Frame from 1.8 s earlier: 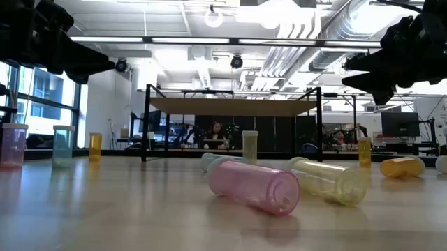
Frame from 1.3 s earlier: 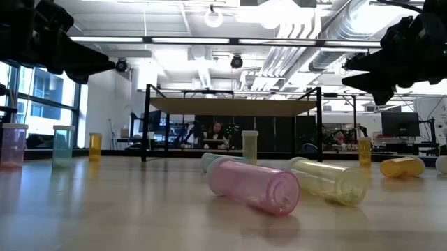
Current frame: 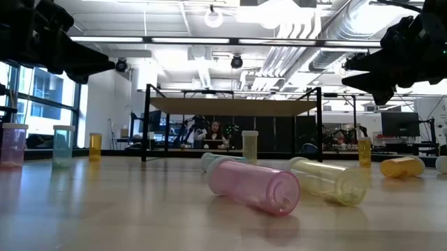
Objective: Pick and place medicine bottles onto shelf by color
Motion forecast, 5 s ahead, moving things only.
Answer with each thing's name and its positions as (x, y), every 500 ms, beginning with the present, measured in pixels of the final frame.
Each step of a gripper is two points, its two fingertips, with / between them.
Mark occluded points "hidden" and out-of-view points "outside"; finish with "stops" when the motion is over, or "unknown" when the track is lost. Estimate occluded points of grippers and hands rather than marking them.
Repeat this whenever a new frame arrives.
robot's right gripper: (348, 71)/(341, 84) (347, 70)/(341, 84) (347, 70)/(341, 84) (346, 70)/(340, 84) (340, 63)/(338, 74) (340, 39)/(336, 55) (331, 29)/(327, 48) (306, 43)/(303, 57) (283, 80)/(281, 90) (261, 94)/(262, 102) (239, 121)/(242, 125)

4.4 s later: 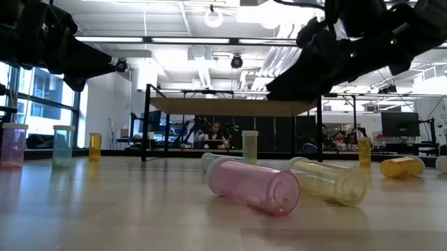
pale yellow medicine bottle: (250, 149) (250, 149) (250, 149) (250, 149) (248, 140) (252, 83) (258, 56) (256, 70) (253, 91) (253, 96) (253, 96)
robot's right gripper: (264, 91)/(265, 100) (243, 114)/(245, 118) (239, 134)/(242, 135) (244, 140)/(246, 141) (243, 135)/(245, 136) (246, 61)/(248, 65) (256, 45)/(260, 47) (252, 67)/(256, 69) (248, 87)/(252, 88) (249, 93)/(253, 94) (249, 93)/(254, 94)

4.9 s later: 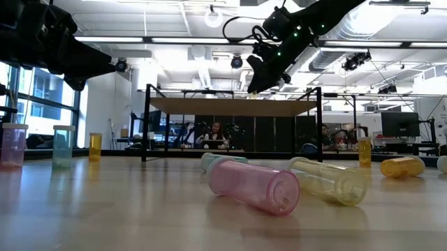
robot's left gripper: (116, 69)/(112, 61) (116, 69)/(112, 61) (116, 69)/(112, 62) (116, 71)/(111, 60) (115, 55)/(106, 41) (112, 63)/(102, 49) (92, 75)/(79, 62) (78, 107)/(65, 100) (72, 124)/(58, 120) (74, 135)/(60, 134) (67, 139)/(59, 139)
robot's right gripper: (249, 93)/(254, 94) (246, 90)/(254, 92) (249, 66)/(257, 69) (253, 30)/(259, 37) (256, 23)/(261, 32) (257, 24)/(262, 32) (259, 28)/(264, 36) stops

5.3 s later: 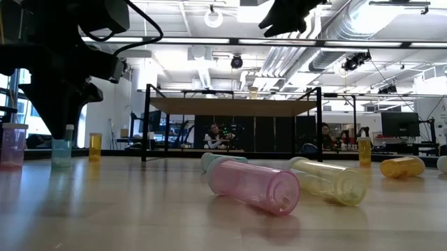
teal medicine bottle: (62, 146) (108, 94) (135, 87) (163, 81) (179, 84) (179, 93) stops
robot's left gripper: (67, 139)/(59, 138) (113, 88)/(107, 85) (161, 48)/(161, 47) (171, 57)/(173, 57) (177, 81)/(180, 80) (177, 91)/(180, 90) (177, 91)/(180, 90) (177, 91)/(183, 90) (183, 70)/(189, 68) (185, 53)/(190, 49) (195, 41)/(198, 35)
robot's right gripper: (260, 29)/(265, 37) (260, 29)/(265, 37) (260, 29)/(265, 37) (262, 33)/(267, 40) (271, 45)/(278, 48) (272, 47)/(279, 50) (274, 49)/(281, 52) (274, 49)/(281, 52) (275, 49)/(282, 52) (284, 56)/(290, 59) (302, 62)/(305, 66)

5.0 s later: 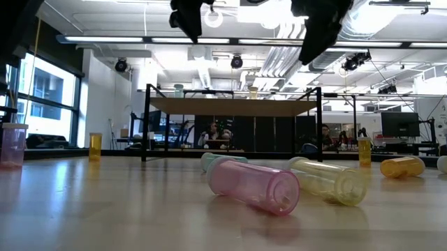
robot's left gripper: (195, 41)/(198, 35) (189, 44)/(191, 37) (176, 57)/(177, 48) (163, 58)/(161, 45) (163, 56)/(157, 43) (169, 53)/(163, 38) (170, 51)/(166, 36) stops
robot's right gripper: (302, 62)/(305, 66) (333, 62)/(333, 64) (370, 57)/(367, 58) (432, 70)/(429, 77) outside outside outside outside outside outside outside

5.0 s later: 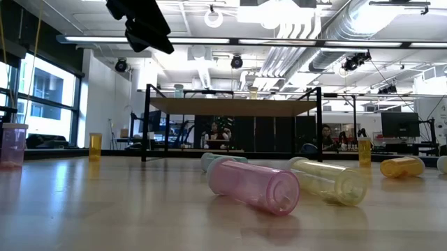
pink medicine bottle: hidden (441, 84) (372, 65) (303, 47) (268, 47) (280, 78) (282, 90) (283, 93) (283, 95) stops
robot's left gripper: (171, 51)/(167, 35) (179, 63)/(178, 54) (182, 54)/(184, 48) (178, 44)/(179, 39) (176, 43)/(178, 37) stops
robot's right gripper: outside (433, 64)/(435, 68) (288, 37)/(294, 38) (260, 23)/(265, 23) (268, 43)/(271, 44) (279, 79)/(281, 80) (282, 86)/(284, 87) (282, 89)/(284, 90) (283, 92)/(285, 93) (284, 93)/(286, 95) (284, 95)/(288, 96)

